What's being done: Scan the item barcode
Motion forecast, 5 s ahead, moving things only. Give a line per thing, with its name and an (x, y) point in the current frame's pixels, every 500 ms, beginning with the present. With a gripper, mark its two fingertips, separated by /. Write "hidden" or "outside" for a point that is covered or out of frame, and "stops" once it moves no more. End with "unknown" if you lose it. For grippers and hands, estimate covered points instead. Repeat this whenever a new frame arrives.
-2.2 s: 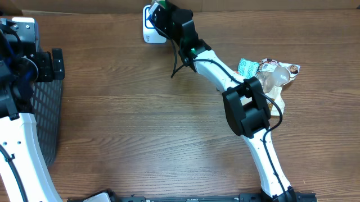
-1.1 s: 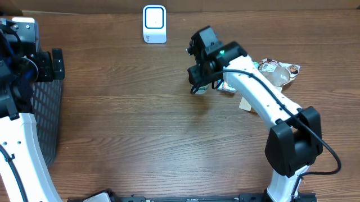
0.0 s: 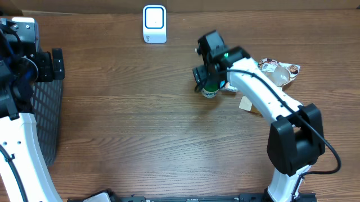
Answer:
green-lidded jar: (210, 87) (210, 87) (210, 87) (213, 88) (221, 91) (226, 94) (238, 100) (241, 101) stops
orange tissue pack: (232, 81) (232, 81) hidden (235, 79) (240, 79) (243, 79) hidden hidden hidden hidden hidden
teal tissue pack: (224, 80) (224, 80) hidden hidden hidden hidden hidden hidden (237, 82) stops
brown and white snack bag: (269, 87) (269, 87) (269, 87) (270, 87) (274, 88) (277, 90) stops
robot's right gripper: (201, 80)/(220, 72) (182, 72)/(203, 66) (176, 77)/(193, 78) (187, 82)/(201, 83) (197, 86)/(213, 88) (199, 84)/(214, 86) (217, 90)/(232, 91) (218, 71)/(238, 74) (225, 70)/(247, 73) (229, 70)/(255, 73) (249, 76)/(287, 81)

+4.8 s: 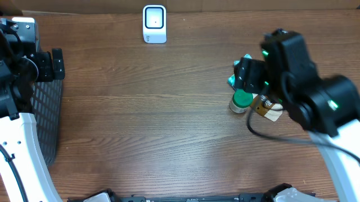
robot's left gripper: (16, 55)/(58, 55) (16, 55)/(58, 55) (16, 55)/(58, 55) (16, 55)/(58, 55) (16, 55)/(58, 55) (16, 55)/(58, 55) (16, 55)/(58, 55) (16, 55)/(58, 55) (25, 65)/(70, 67) (66, 98)/(102, 94) (82, 120)/(113, 116)
robot's right gripper: (239, 71)/(272, 75) (271, 76)/(311, 84) (270, 55)/(312, 58) (255, 99)/(287, 93) (243, 117)/(271, 110) stops

